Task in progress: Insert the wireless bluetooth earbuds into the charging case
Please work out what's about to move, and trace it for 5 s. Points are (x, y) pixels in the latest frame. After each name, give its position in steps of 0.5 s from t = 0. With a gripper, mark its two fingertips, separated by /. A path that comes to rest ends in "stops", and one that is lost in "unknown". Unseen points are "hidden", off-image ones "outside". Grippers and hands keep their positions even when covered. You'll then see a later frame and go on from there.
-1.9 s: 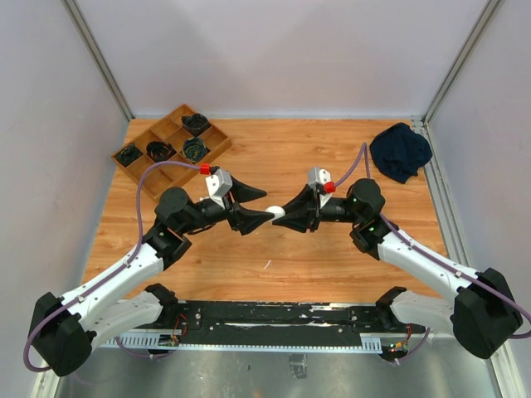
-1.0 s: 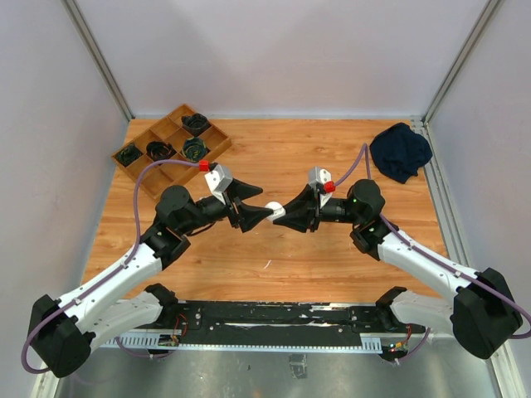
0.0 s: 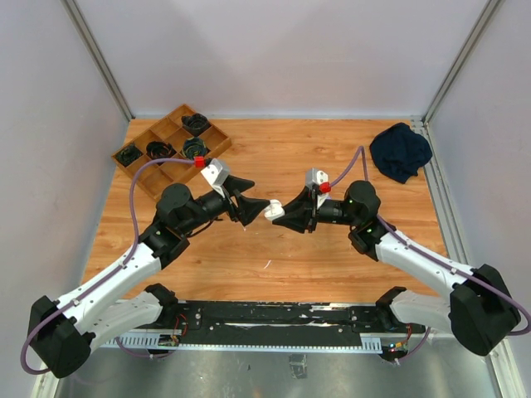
white charging case: (274, 211) (279, 211) (286, 214) (287, 213) (287, 213) (288, 211) (288, 211) (286, 211) (284, 207) (280, 204) (278, 202)
white earbud: hidden hidden hidden (223, 188) (223, 188) (224, 189) (230, 194) (242, 194) (253, 189) (261, 193) (266, 198)
robot's left gripper: (254, 183)/(269, 200) (232, 181)/(254, 185) (214, 195)/(234, 187) (215, 182)/(226, 176) (215, 188)/(223, 183) (218, 186)/(221, 185) (225, 193)/(228, 192) (240, 188)/(242, 187) (249, 180)/(251, 181) (260, 188)/(262, 190) (264, 196)/(266, 200)
robot's right gripper: (273, 220)/(274, 213) (278, 220)/(280, 214) (284, 223)/(287, 218) (286, 222)/(289, 217) (286, 221)/(289, 216) (286, 220)/(289, 215) (286, 220)/(289, 215) (284, 221)/(287, 215) (282, 217)/(284, 212) (277, 212)/(279, 206) (274, 211)/(276, 205)

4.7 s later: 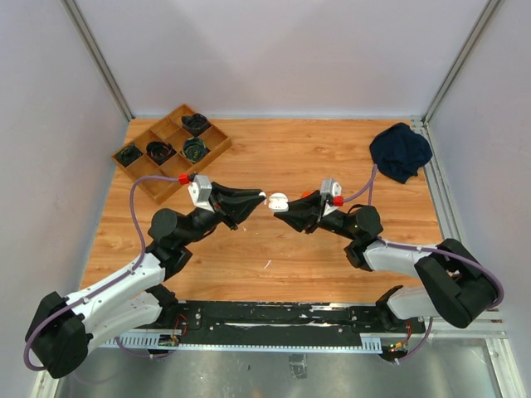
white charging case: (278, 202) (278, 202) (278, 201) (278, 202) (279, 202) (279, 202) (279, 202) (280, 203) (282, 208) (283, 210) (284, 211)
white earbud: (264, 197) (268, 198) (271, 198) (273, 199) (274, 201) (274, 202) hidden hidden hidden hidden hidden
robot's left gripper: (262, 192)/(264, 195) (266, 195)/(267, 198) (271, 196)/(273, 200) (272, 195)/(273, 199) (274, 199)/(275, 202) (272, 200)/(274, 204) (265, 193)/(274, 211) (247, 186)/(269, 201) (229, 191)/(254, 193) (209, 192)/(234, 182) (207, 186)/(230, 174)
robot's right gripper: (275, 212)/(277, 206) (274, 211)/(275, 205) (274, 212)/(275, 205) (274, 212)/(275, 205) (274, 213)/(275, 206) (274, 213)/(275, 206) (274, 212)/(275, 205) (276, 213)/(277, 206) (278, 217)/(280, 211) (280, 220)/(283, 214) (281, 219)/(284, 213)

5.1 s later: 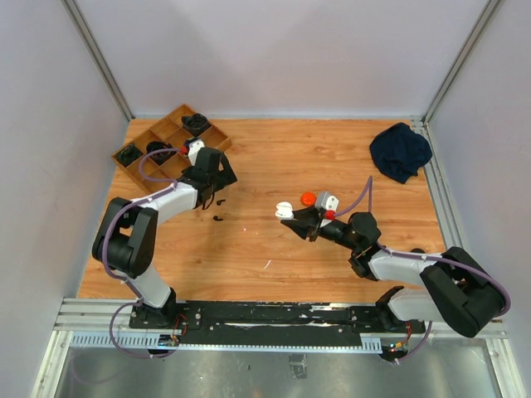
white charging case: (285, 211) (285, 211) (285, 211) (285, 211) (285, 211) (285, 211) (285, 211) (284, 212) (283, 212) (280, 208) (277, 201)
robot's left gripper: (207, 186)/(230, 175) (206, 194)/(229, 183) (207, 198)/(230, 188) (202, 197)/(226, 187) (195, 195)/(214, 189) (198, 198)/(207, 195) (199, 199)/(206, 197) (202, 201)/(206, 200) (210, 188)/(214, 187) (232, 181)/(236, 181) (251, 184)/(255, 184)
robot's right gripper: (281, 219)/(284, 213) (281, 220)/(284, 214) (281, 219)/(284, 214) (281, 219)/(284, 214) (282, 220)/(284, 214) (282, 220)/(284, 214) (282, 220)/(284, 214) (282, 220)/(284, 214) (281, 221)/(284, 215) (278, 216)/(281, 210) (274, 209)/(277, 203)

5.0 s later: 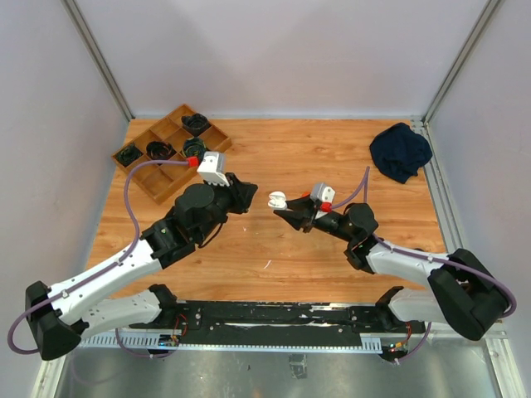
white charging case: (277, 201) (277, 197) (278, 195) (278, 195) (279, 195) (278, 195) (276, 200) (273, 206) (269, 212) stops
robot's left gripper: (251, 184)/(256, 184) (264, 183)/(268, 184) (275, 186)/(279, 188) (278, 188)/(282, 190) (279, 190)/(283, 192) (264, 187)/(280, 194) (249, 181)/(269, 190) (254, 193)/(270, 202) (266, 202)/(275, 211) (268, 205)/(275, 213) (268, 209)/(275, 216)
robot's right gripper: (274, 209)/(277, 203) (273, 205)/(276, 199) (273, 203)/(276, 197) (273, 203)/(276, 197) (273, 203)/(276, 197) (273, 203)/(276, 197) (272, 209)/(275, 203) (271, 220)/(272, 213) (266, 222)/(267, 216) stops

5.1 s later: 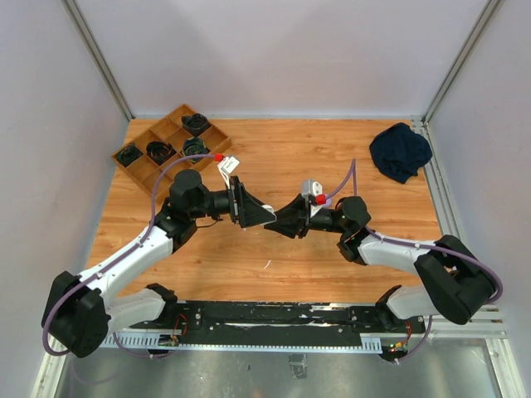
white charging case: (268, 215) (269, 217) (272, 219) (289, 214) (292, 207) stops
robot's left gripper: (269, 209)/(275, 216) (269, 209)/(273, 216) (254, 198)/(267, 207) (210, 182)/(236, 189) (194, 183)/(222, 190) (190, 184)/(220, 190) (190, 184)/(219, 190) (185, 183)/(215, 188) (178, 183)/(209, 187) stops
robot's right gripper: (264, 224)/(265, 218) (265, 223)/(266, 217) (269, 224)/(270, 219) (290, 218)/(293, 215) (289, 210)/(293, 209) (289, 210)/(296, 210) (288, 210)/(302, 211) (326, 210)/(348, 209) (378, 230)/(404, 240) (406, 242)/(430, 260) (407, 248)/(426, 266)

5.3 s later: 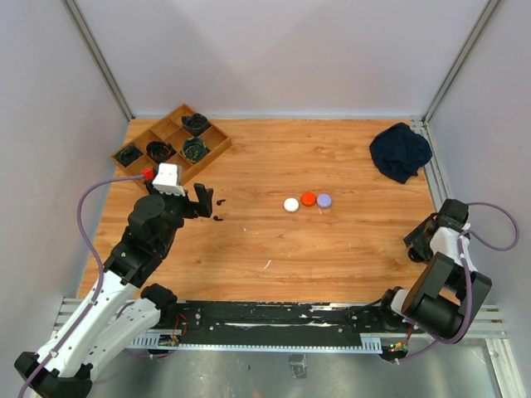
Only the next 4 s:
black charging case: (416, 255) (378, 241) hidden hidden hidden hidden hidden hidden hidden
robot's left gripper: (180, 184)/(211, 188) (180, 184)/(211, 188) (179, 184)/(210, 187) (179, 184)/(210, 187) (179, 185)/(210, 188) (180, 185)/(211, 188) (182, 185)/(213, 189) (194, 188)/(223, 194) (224, 196)/(245, 202)
robot's right gripper: (409, 246)/(423, 260) (372, 235)/(386, 243) (325, 240)/(340, 243) (314, 247)/(334, 248) (303, 245)/(323, 241) (312, 246)/(329, 232) (312, 250)/(325, 238) (314, 249)/(325, 241) (291, 230)/(302, 220)

